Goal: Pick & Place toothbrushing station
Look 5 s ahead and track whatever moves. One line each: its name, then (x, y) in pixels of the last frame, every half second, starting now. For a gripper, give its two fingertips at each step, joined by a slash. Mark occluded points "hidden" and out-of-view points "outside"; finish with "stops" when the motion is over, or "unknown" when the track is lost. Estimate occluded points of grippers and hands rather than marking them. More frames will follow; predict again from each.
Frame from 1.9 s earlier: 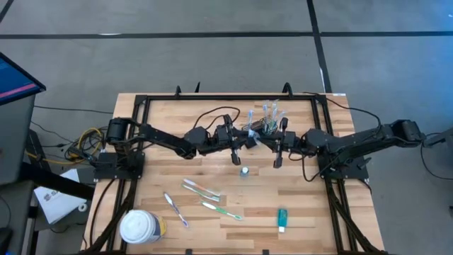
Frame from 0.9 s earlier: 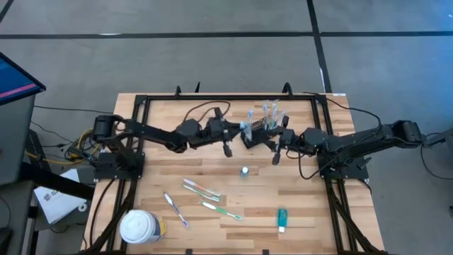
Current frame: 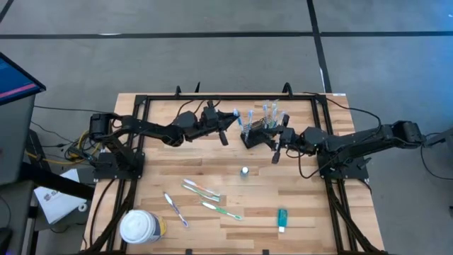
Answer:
robot's left gripper: (239, 114)/(239, 114) (241, 114)/(241, 114) (245, 114)/(245, 114) (244, 113)/(244, 113) (245, 118)/(245, 118) (245, 121)/(246, 122) (244, 121)/(246, 124) (243, 117)/(245, 120) (242, 118)/(244, 121) (243, 122)/(245, 125) (241, 117)/(245, 126)

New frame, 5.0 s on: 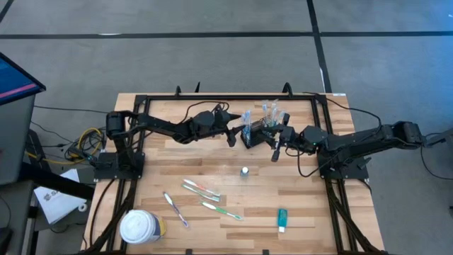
robot's left gripper: (241, 117)/(245, 126) (235, 118)/(240, 128) (226, 147)/(227, 158) (215, 170)/(213, 182) (213, 179)/(212, 189) (212, 180)/(211, 189) (212, 183)/(211, 192) (212, 188)/(211, 196) (212, 188)/(211, 195) (211, 189)/(211, 194) (214, 189)/(214, 190)

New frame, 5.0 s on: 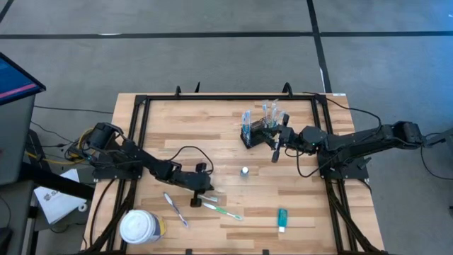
orange and white toothbrush: (205, 188) (211, 181) (216, 168) (218, 154) (228, 146) (240, 143) (245, 143) (249, 143) stops
robot's left gripper: (214, 189)/(214, 190) (220, 182)/(220, 182) (224, 167)/(224, 167) (226, 150)/(226, 150) (231, 140)/(231, 140) (248, 141)/(248, 141) (250, 139)/(250, 139) (255, 141)/(255, 141) stops
robot's right gripper: (257, 135)/(259, 130) (257, 135)/(259, 130) (257, 135)/(259, 130) (257, 137)/(258, 131) (257, 138)/(258, 132) (257, 140)/(257, 134) (257, 142)/(257, 136) stops

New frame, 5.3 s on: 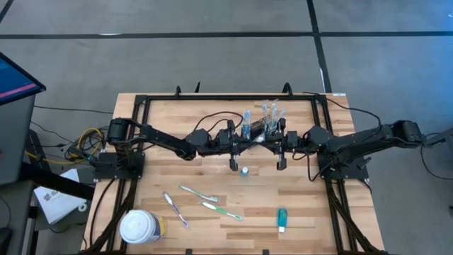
orange and white toothbrush: (249, 145) (248, 142) (247, 140) (248, 132) (250, 128) (250, 129) (250, 130) stops
robot's left gripper: (256, 141)/(256, 141) (256, 140)/(256, 141) (249, 133)/(250, 138) (236, 139)/(237, 143) (235, 145)/(236, 149) stops
robot's right gripper: (258, 142)/(258, 142) (258, 141)/(258, 141) (257, 139)/(257, 139) (258, 129)/(258, 129) (256, 122)/(256, 122) (256, 120)/(256, 120) (252, 125)/(252, 125) (250, 128)/(250, 128) (253, 130)/(253, 130) (254, 130)/(255, 128) (254, 130)/(256, 124)

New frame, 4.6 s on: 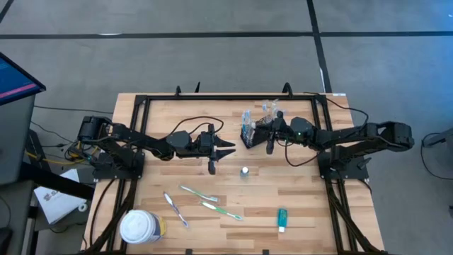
robot's left gripper: (235, 146)/(236, 150) (235, 146)/(236, 150) (235, 147)/(236, 151) (235, 157)/(234, 161) (228, 178)/(227, 182) (215, 192)/(215, 196) (209, 191)/(209, 195) (207, 195)/(206, 199) (207, 193)/(207, 197) (202, 195)/(202, 199) (204, 196)/(204, 196)
robot's right gripper: (254, 129)/(255, 126) (254, 131)/(257, 123) (258, 134)/(261, 127) (260, 144)/(261, 138) stops

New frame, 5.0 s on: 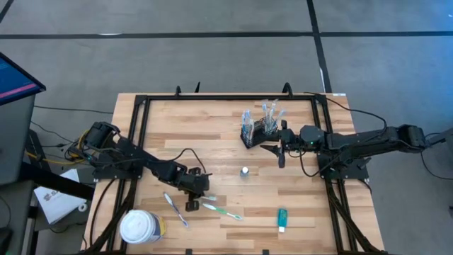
pale green toothbrush: (197, 194) (207, 192) (218, 177) (228, 163) (238, 152) (246, 149) (252, 148) stops
robot's left gripper: (204, 196)/(204, 196) (212, 191)/(212, 191) (222, 183)/(222, 183) (235, 161)/(235, 161) (241, 149)/(241, 149) (249, 145)/(249, 145) (255, 144)/(255, 144) stops

